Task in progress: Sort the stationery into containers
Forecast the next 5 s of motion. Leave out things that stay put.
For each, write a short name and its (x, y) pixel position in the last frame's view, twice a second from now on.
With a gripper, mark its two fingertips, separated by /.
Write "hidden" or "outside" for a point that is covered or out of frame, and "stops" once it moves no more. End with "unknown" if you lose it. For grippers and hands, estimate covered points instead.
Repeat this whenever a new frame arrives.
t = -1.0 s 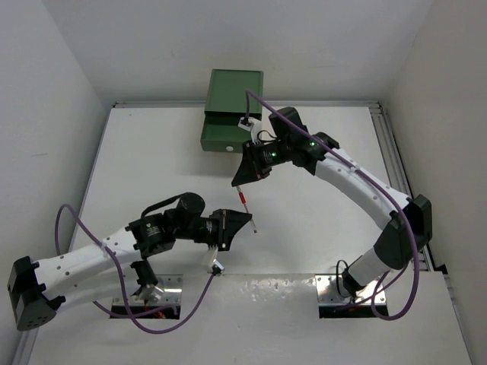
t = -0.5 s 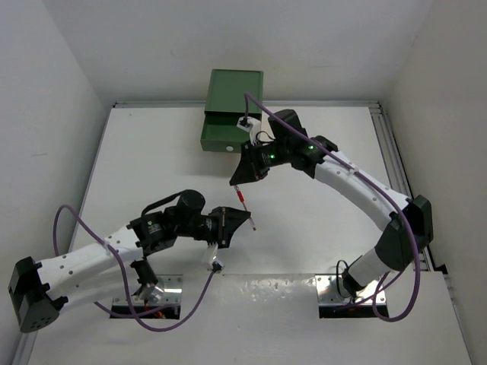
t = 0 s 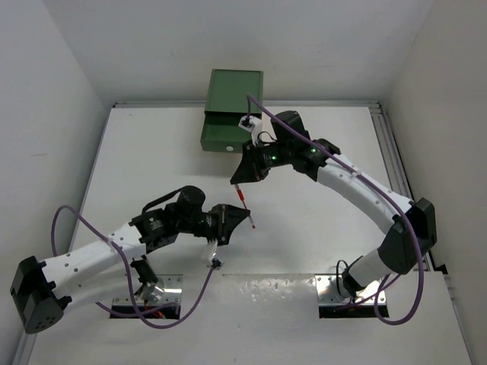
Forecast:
red pen: (245, 205) (245, 205) (245, 205) (245, 205) (247, 205) (255, 207) (255, 159) hidden hidden hidden (243, 138)
robot's left gripper: (248, 211)/(247, 211) (249, 210)/(247, 211) (249, 210)/(248, 210) (248, 209)/(247, 209) (246, 205)/(245, 206) (245, 190)/(240, 193) (234, 188)/(228, 193) (217, 168)/(217, 183) (175, 147)/(196, 170) (156, 135)/(185, 146) (152, 131)/(180, 137)
robot's right gripper: (232, 182)/(232, 181) (232, 183)/(232, 182) (232, 183)/(232, 183) (232, 183)/(232, 182) (232, 184)/(233, 183) (237, 187)/(238, 187) (238, 141)/(238, 141) (231, 93)/(232, 91) (216, 102)/(216, 101) (214, 135)/(216, 125) (223, 117)/(235, 97)

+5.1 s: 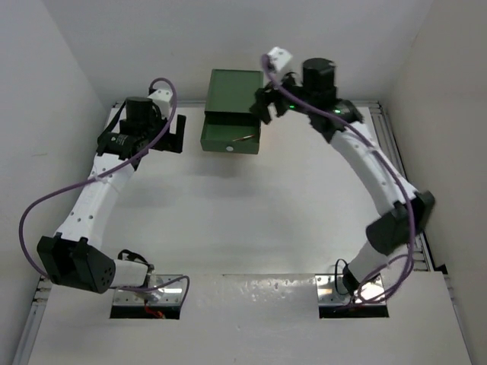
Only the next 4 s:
green drawer: (231, 133) (231, 133) (231, 133) (231, 133) (232, 128) (234, 115) (235, 109) stops
robot's left gripper: (154, 135)/(182, 142) (193, 166)/(193, 166) (216, 161)/(216, 161) (219, 157)/(219, 157) (221, 143)/(221, 143) (229, 132)/(229, 132) (233, 123)/(233, 123) (231, 127)/(235, 129) (154, 148)/(177, 148)
robot's right gripper: (251, 108)/(267, 91) (289, 119)/(291, 119) (259, 95)/(260, 95) (238, 96)/(239, 96) (239, 103)/(239, 103) (239, 104)/(239, 104) (242, 103)/(243, 103) (244, 104)/(250, 103) (307, 125)/(327, 122)

